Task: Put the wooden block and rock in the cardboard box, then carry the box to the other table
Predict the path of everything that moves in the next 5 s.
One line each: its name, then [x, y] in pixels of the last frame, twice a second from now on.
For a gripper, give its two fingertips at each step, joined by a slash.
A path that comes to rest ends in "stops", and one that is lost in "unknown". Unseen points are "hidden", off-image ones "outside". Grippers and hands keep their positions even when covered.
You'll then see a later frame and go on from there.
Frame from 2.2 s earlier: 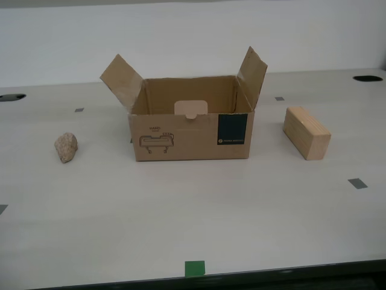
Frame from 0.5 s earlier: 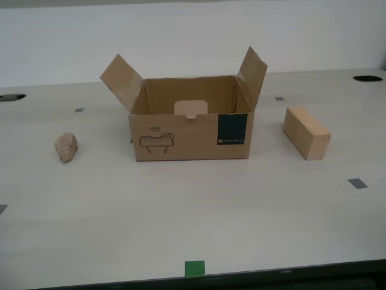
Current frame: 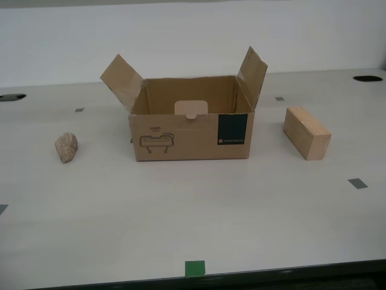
left gripper: outside [0, 33]/[35, 26] [0, 50]/[32, 43] [0, 57]/[32, 51] [0, 64]/[38, 57] [2, 86]/[48, 80] [8, 98]/[54, 93] [19, 118]/[62, 113] [28, 123]/[69, 118] [28, 132]/[69, 128] [28, 134]/[69, 129]
right gripper: outside outside outside [317, 12]/[360, 15] [305, 42]/[345, 43] [300, 46]/[339, 47] [300, 78]/[338, 79] [296, 105]/[332, 105] [293, 114]/[329, 115] [289, 112]/[324, 113] [289, 123]/[324, 122]

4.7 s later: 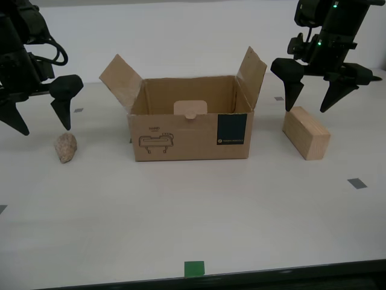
left gripper: [28, 134]/[69, 129] [28, 134]/[69, 129] [31, 131]/[71, 126] [37, 138]/[76, 133] [39, 143]/[77, 137] [40, 143]/[78, 139] [44, 143]/[83, 139] [47, 142]/[85, 140] [46, 143]/[85, 140] [45, 146]/[84, 143] [42, 150]/[81, 147]
right gripper: [288, 111]/[322, 112] [289, 131]/[326, 129] [283, 129]/[319, 126] [282, 129]/[319, 126] [281, 130]/[318, 126] [281, 131]/[318, 127] [281, 132]/[319, 128] [281, 135]/[320, 130] stops

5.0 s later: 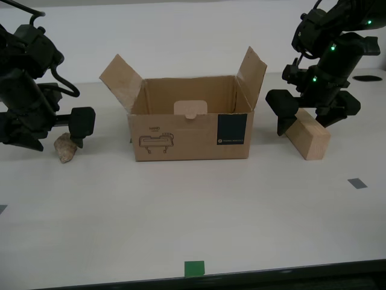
left gripper: [42, 150]/[81, 147] [42, 151]/[81, 148] [41, 152]/[81, 149] [40, 155]/[80, 152] [45, 154]/[76, 152] [51, 153]/[72, 152] [60, 151]/[75, 150] [63, 148]/[77, 147] [64, 147]/[77, 146] [60, 152]/[74, 150] [57, 152]/[74, 150]
right gripper: [279, 135]/[318, 128] [280, 136]/[319, 128] [280, 136]/[319, 129] [279, 137]/[319, 129] [279, 137]/[319, 129] [279, 137]/[318, 129] [281, 137]/[317, 129] [286, 137]/[313, 130] stops

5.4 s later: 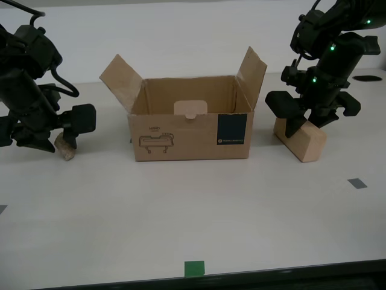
small speckled rock: [65, 146] [65, 146] [64, 146] [63, 146] [63, 146] [63, 146] [63, 146] [52, 102] [42, 60] hidden hidden
wooden block: [300, 135] [299, 136] [299, 136] [299, 136] [299, 136] [299, 136] [298, 132] [305, 92] [310, 44] [303, 2] hidden
left gripper: [54, 151]/[75, 148] [54, 151]/[74, 147] [53, 150]/[73, 146] [53, 150]/[72, 146] [55, 152]/[73, 148] [57, 153]/[73, 150] [59, 154]/[74, 151] [47, 108]/[65, 106] [36, 66]/[57, 63] outside outside
right gripper: [288, 137]/[312, 130] [287, 137]/[311, 130] [287, 137]/[311, 130] [286, 137]/[311, 130] [286, 137]/[311, 130] [286, 137]/[311, 130] [286, 133]/[310, 126] [292, 93]/[320, 85] [298, 57]/[330, 50] outside outside

